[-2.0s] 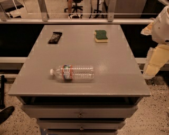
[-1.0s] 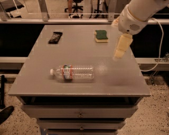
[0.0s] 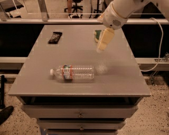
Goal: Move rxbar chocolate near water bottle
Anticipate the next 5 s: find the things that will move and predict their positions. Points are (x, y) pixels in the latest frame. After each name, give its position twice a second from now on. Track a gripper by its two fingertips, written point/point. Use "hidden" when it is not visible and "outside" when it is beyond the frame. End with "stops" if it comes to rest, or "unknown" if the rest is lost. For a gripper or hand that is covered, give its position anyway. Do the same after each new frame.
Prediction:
robot gripper: (99, 51)/(98, 20) (84, 48)/(86, 20) (71, 45)/(78, 21) (60, 43)/(71, 24) (53, 44)/(64, 27) (51, 44)/(62, 29) (48, 44)/(59, 29) (48, 43)/(57, 32) (49, 42)/(54, 35) stops

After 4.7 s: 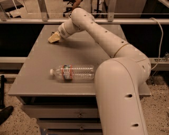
robot gripper: (49, 41)/(54, 35) (49, 41)/(54, 35) (49, 41)/(54, 35) (49, 41)/(54, 35) (49, 41)/(54, 35) (55, 43)/(62, 32) (69, 42)/(75, 27) (75, 40)/(81, 23) (71, 43)/(81, 17) (61, 43)/(72, 19) (53, 45)/(64, 23)

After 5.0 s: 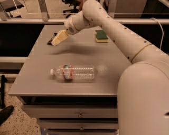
black rxbar chocolate bar: (55, 39) (55, 39) (54, 40) (55, 40) (62, 37) (72, 34) (87, 37) (104, 42) (116, 48) (123, 54) (115, 58)
robot gripper: (53, 45)/(64, 23) (49, 46)/(60, 28) (48, 45)/(56, 33) (49, 44)/(55, 36) (57, 41)/(62, 33) (68, 38)/(73, 29) (83, 41)/(86, 31) (101, 47)/(101, 35) (114, 54)/(113, 41) (122, 61)/(118, 47) (115, 66)/(111, 51)

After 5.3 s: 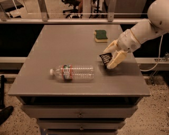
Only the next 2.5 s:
black rxbar chocolate bar: (108, 60) (105, 62) (104, 65) (102, 66) stops
robot gripper: (109, 68)/(104, 52) (106, 70)/(100, 54) (107, 72)/(99, 52) (110, 74)/(101, 47) (118, 75)/(108, 44) (129, 73)/(124, 42)

